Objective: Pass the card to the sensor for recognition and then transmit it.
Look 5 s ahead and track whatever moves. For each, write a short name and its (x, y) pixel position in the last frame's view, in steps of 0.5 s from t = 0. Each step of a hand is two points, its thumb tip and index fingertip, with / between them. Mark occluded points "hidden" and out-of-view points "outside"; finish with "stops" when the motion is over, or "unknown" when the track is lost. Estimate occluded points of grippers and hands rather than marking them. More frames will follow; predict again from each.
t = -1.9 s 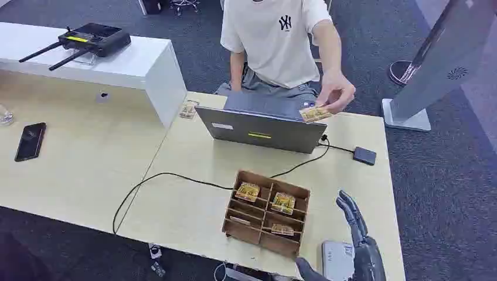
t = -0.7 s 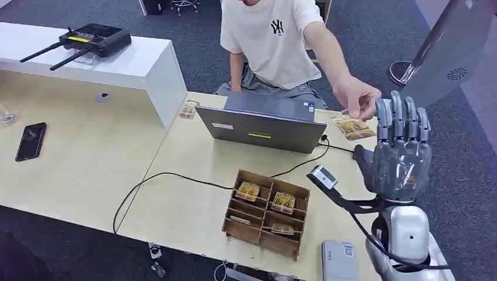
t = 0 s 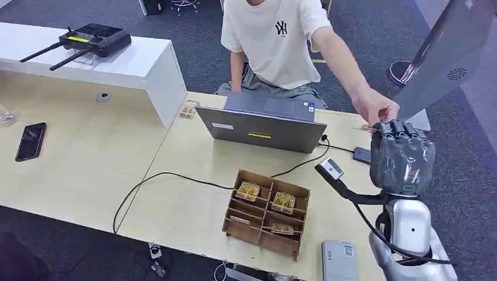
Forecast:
yellow printed card: (374, 130) (376, 136) (401, 148) (397, 222) (335, 261) (335, 262) (335, 263) (332, 265) (356, 260) stops
robot hand: (377, 134)/(381, 125) (381, 137)/(384, 128) (412, 156)/(421, 148) (401, 234)/(411, 226) (342, 270)/(350, 263) (342, 270)/(351, 265) (342, 270)/(351, 266) (339, 271)/(347, 265) (363, 266)/(370, 260) stops
human hand on the left: outside outside (273, 92)/(273, 101) (279, 91)/(276, 105) (260, 78)/(256, 85) (245, 78)/(240, 84) (230, 77)/(223, 83) (228, 93)/(219, 95) (224, 78)/(217, 83) (224, 90)/(217, 92) (225, 94)/(217, 95)
human hand on the right: (374, 126)/(383, 124) (304, 89)/(309, 95) (301, 96)/(307, 102) (301, 96)/(306, 102) (301, 96)/(306, 102) (301, 97)/(306, 102) (300, 97)/(305, 102) (300, 97)/(305, 102) (300, 97)/(305, 102) (300, 97)/(305, 102) (302, 91)/(308, 97)

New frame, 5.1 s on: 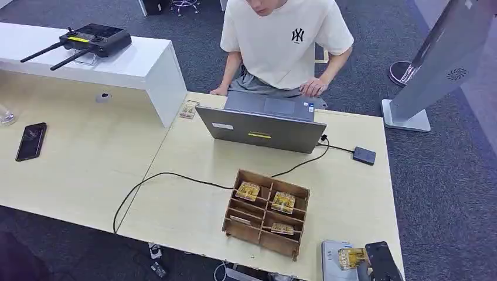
yellow printed card: (356, 258) (355, 257) (355, 256) (356, 253) (357, 249) (371, 233) (378, 204) (344, 165) (324, 125) (323, 135) (336, 138)
robot hand: (363, 264)/(370, 257) (362, 263)/(369, 256) (362, 262)/(368, 255) (363, 259)/(369, 252) (364, 256)/(371, 249) (376, 241)/(385, 234) (383, 214)/(393, 207) (355, 172)/(363, 163) (335, 130)/(342, 119) (328, 140)/(330, 130) (315, 159)/(347, 123)
human hand on the left: (225, 94)/(217, 95) (251, 92)/(245, 99) (277, 90)/(273, 102) (266, 91)/(262, 100) (246, 92)/(242, 98) (231, 94)/(225, 96) (223, 94)/(215, 95) stops
human hand on the right: (303, 90)/(308, 95) (313, 103)/(320, 111) (323, 117)/(332, 126) (310, 108)/(318, 116) (293, 94)/(299, 101) (300, 90)/(307, 99) (318, 94)/(324, 106) (315, 96)/(321, 118) (318, 116)/(311, 122) (321, 133)/(330, 135) (336, 133)/(342, 136)

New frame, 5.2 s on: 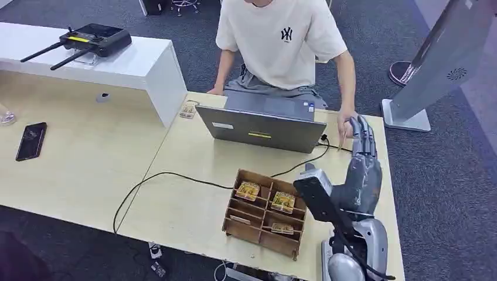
yellow printed card: (342, 140) (342, 131) (347, 128) (343, 131) (346, 128) (345, 127) (346, 126) (349, 125) (348, 126) (346, 126) (343, 126)
robot hand: (309, 166)/(353, 120) (309, 208)/(341, 178) (296, 245)/(291, 232) (275, 255)/(280, 216) (279, 245)/(277, 230) (276, 242)/(277, 224) (273, 239)/(277, 220) (274, 238)/(275, 221) (275, 238)/(277, 226) stops
human hand on the right: (342, 134)/(347, 137) (339, 123)/(346, 126) (342, 121)/(350, 123) (341, 132)/(347, 135) (342, 131)/(348, 133) (342, 131)/(347, 133) (342, 130)/(348, 132) (346, 130)/(352, 130) (344, 129)/(351, 130) (344, 125)/(350, 127) (342, 118)/(349, 124)

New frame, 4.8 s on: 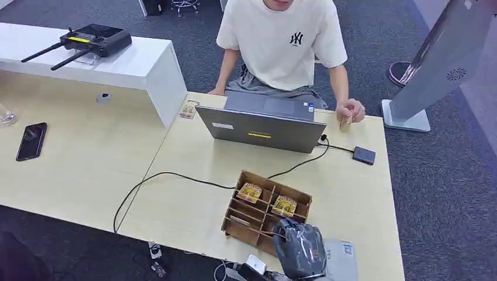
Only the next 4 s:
yellow printed card: (346, 123) (339, 130) (346, 123) (343, 126) (343, 126) (344, 130) hidden hidden hidden
yellow printed card: (280, 235) (287, 232) (298, 223) (307, 224) (313, 212) (321, 175) hidden hidden hidden
robot hand: (276, 238)/(278, 229) (282, 234)/(282, 226) (299, 226)/(301, 219) (313, 228)/(314, 220) (318, 216)/(321, 209) (326, 174)/(329, 166) (338, 152)/(342, 141) (349, 129)/(355, 115) (358, 111)/(365, 95)
human hand on the right: (347, 114)/(353, 117) (335, 124)/(343, 134) (343, 124)/(349, 124) (341, 123)/(347, 124) (343, 121)/(349, 123) (345, 127)/(355, 128) (348, 121)/(358, 121) (352, 116)/(361, 114) (355, 111)/(363, 108)

